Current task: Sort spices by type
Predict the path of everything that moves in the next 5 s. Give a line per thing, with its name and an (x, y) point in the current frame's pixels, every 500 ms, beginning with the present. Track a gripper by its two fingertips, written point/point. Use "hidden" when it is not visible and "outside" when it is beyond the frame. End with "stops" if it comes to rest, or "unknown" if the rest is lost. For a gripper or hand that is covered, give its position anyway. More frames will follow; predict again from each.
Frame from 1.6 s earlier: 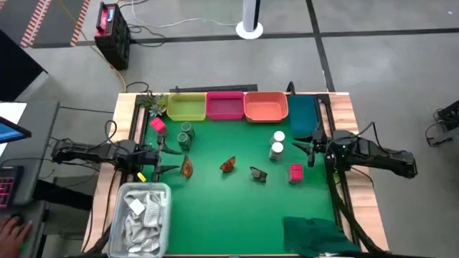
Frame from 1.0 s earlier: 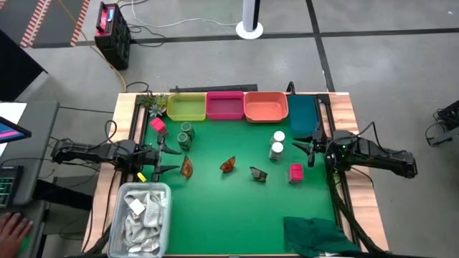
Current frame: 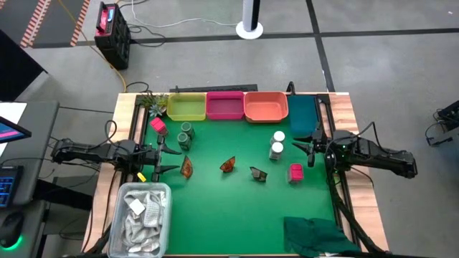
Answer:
robot's left gripper: (181, 156)/(180, 167) (181, 156)/(180, 167) (181, 156)/(180, 167) (181, 156)/(180, 167) (181, 155)/(179, 165) (181, 155)/(179, 165) (177, 147)/(176, 159) (177, 140)/(178, 149) (171, 130)/(175, 139) (169, 122)/(175, 130) (169, 123)/(174, 132)
robot's right gripper: (292, 143)/(293, 138) (292, 143)/(293, 138) (292, 143)/(293, 138) (292, 143)/(293, 138) (292, 143)/(293, 138) (293, 135)/(295, 130) (295, 129)/(296, 125) (297, 124)/(298, 121) (292, 124)/(293, 121) (276, 128)/(280, 121) (268, 136)/(275, 124)

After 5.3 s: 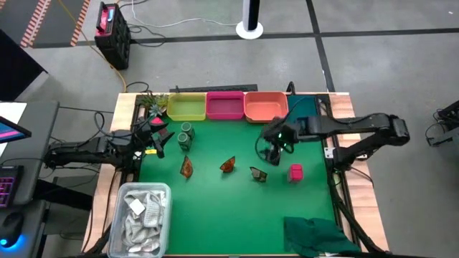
dark brown spice packet: (258, 174) (258, 174) hidden hidden hidden hidden hidden (279, 107) stops
robot's left gripper: (169, 124)/(175, 132) (170, 125)/(175, 133) (170, 125)/(175, 133) (170, 125)/(175, 134) (170, 126)/(175, 134) (168, 120)/(173, 128) (175, 114)/(181, 122) stops
robot's right gripper: (258, 154)/(261, 139) (255, 179)/(257, 164) (258, 175)/(259, 165) (258, 165)/(258, 165) (253, 133)/(253, 133) (258, 98)/(258, 98) (261, 93)/(261, 93) (277, 101)/(278, 101) (279, 103)/(281, 102) (277, 104)/(281, 102) (276, 102)/(283, 98)

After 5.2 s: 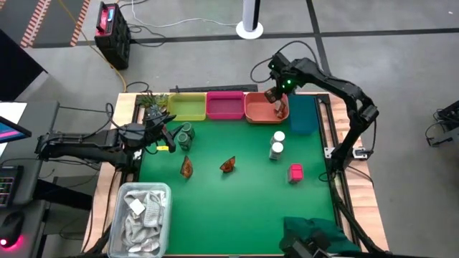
red-orange spice packet: (228, 165) (228, 165) (228, 165) (230, 165) (231, 166) (240, 140) (254, 113) (267, 108) stops
robot's right gripper: (274, 96)/(281, 92) (244, 130)/(244, 121) (229, 158)/(226, 150) (226, 163)/(223, 156) (228, 166)/(227, 164) (236, 135)/(236, 135) (260, 99)/(260, 99) (267, 101)/(268, 101) (264, 101)/(265, 101) (264, 102)/(265, 102) (263, 105)/(267, 102)

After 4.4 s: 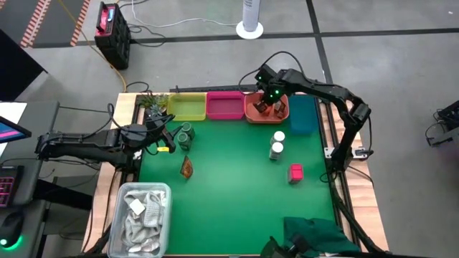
robot's left gripper: (176, 117)/(182, 125) (176, 117)/(182, 125) (176, 117)/(182, 125) (170, 114)/(177, 123) (165, 114)/(172, 123) stops
robot's right gripper: (265, 102)/(266, 101) (263, 104)/(266, 102) (260, 103)/(266, 98) (235, 118)/(236, 110) (251, 142)/(252, 133) (271, 132)/(276, 124) (280, 134)/(286, 125) (273, 159)/(271, 147) (280, 160)/(271, 149) (282, 153)/(270, 143) (280, 151)/(268, 142)

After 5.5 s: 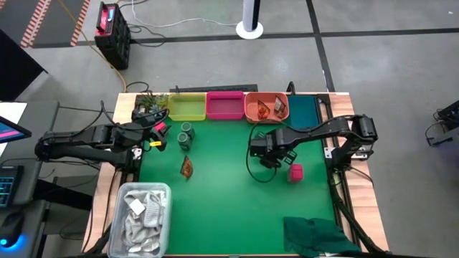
white-capped spice jar: hidden (275, 151) hidden hidden hidden (307, 111) (305, 119) stops
robot's right gripper: (274, 151)/(267, 146) (259, 150)/(251, 144) (253, 122)/(251, 112) (278, 99)/(282, 91) (301, 94)/(308, 87) (303, 115)/(309, 109) (301, 121)/(308, 115) (300, 119)/(307, 112) (286, 118)/(292, 109) (272, 139)/(274, 127) (274, 140)/(272, 128)

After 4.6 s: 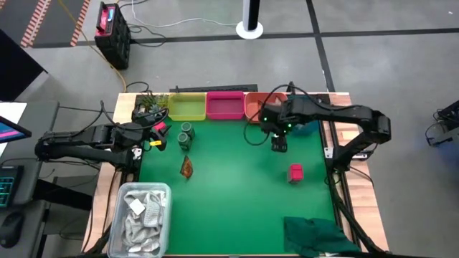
white-capped spice jar: hidden hidden hidden (277, 139) (277, 138) (277, 138) (277, 135) (280, 127) (290, 112) hidden hidden
robot's right gripper: (273, 141)/(274, 129) (274, 140)/(272, 129) (280, 139)/(276, 129) (282, 136)/(279, 125) (278, 138)/(277, 127) (277, 139)/(277, 130) (279, 138)/(278, 129) (284, 127)/(285, 118) (296, 109)/(302, 102) (302, 103)/(310, 97) (297, 109)/(305, 103)

